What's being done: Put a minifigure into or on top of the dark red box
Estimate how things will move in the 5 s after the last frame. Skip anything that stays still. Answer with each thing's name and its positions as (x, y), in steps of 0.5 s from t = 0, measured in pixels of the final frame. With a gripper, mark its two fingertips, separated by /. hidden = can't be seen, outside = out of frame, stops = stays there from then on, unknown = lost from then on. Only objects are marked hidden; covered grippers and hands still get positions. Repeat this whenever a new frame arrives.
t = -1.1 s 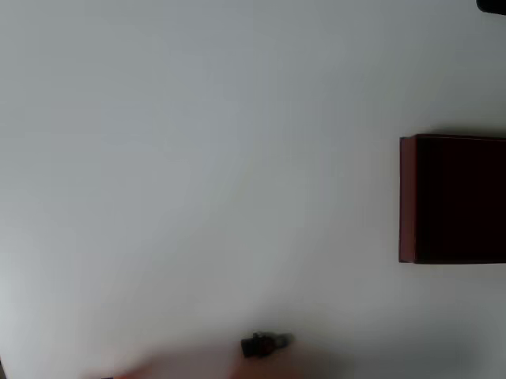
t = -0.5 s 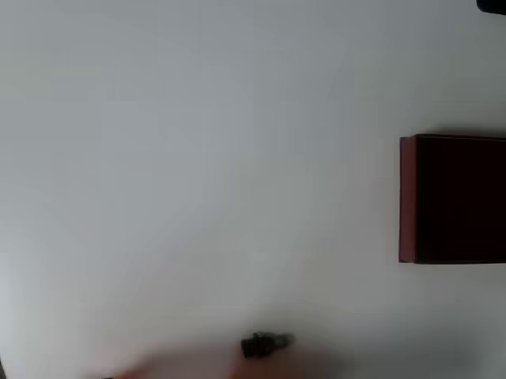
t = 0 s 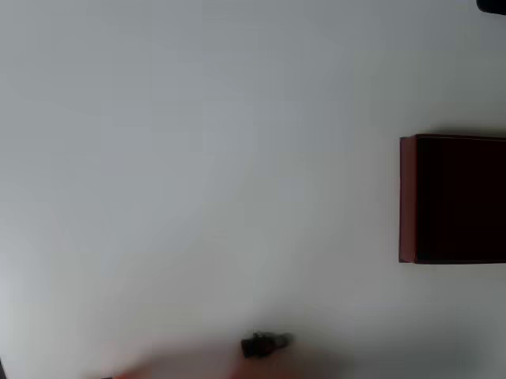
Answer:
gripper: outside (114, 376)/(115, 372) (136, 288)/(151, 274) (191, 280)/(191, 280) (223, 282)/(223, 282) (260, 321)/(260, 321) (280, 358)/(280, 358) (277, 354)/(277, 354) (274, 359)/(274, 359) (261, 338)/(261, 338) (253, 299)/(253, 299)

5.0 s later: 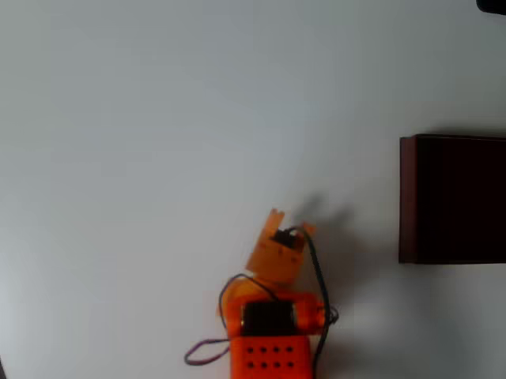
dark minifigure: hidden hidden (273, 312) hidden (273, 295) hidden hidden hidden hidden hidden hidden
gripper: (253, 302)/(253, 302) (254, 287)/(257, 287) (232, 297)/(253, 288) (242, 313)/(277, 299) (254, 320)/(292, 306) (254, 318)/(279, 307) (254, 317)/(261, 315) (260, 293)/(266, 290) (413, 267)/(420, 265) (450, 237)/(459, 235) (420, 209)/(443, 196)

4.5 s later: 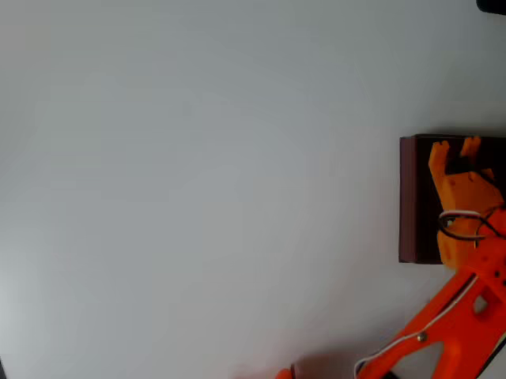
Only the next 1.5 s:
gripper: (447, 237)/(457, 234) (406, 206)/(428, 193) (127, 298)/(125, 290) (98, 359)/(93, 353)

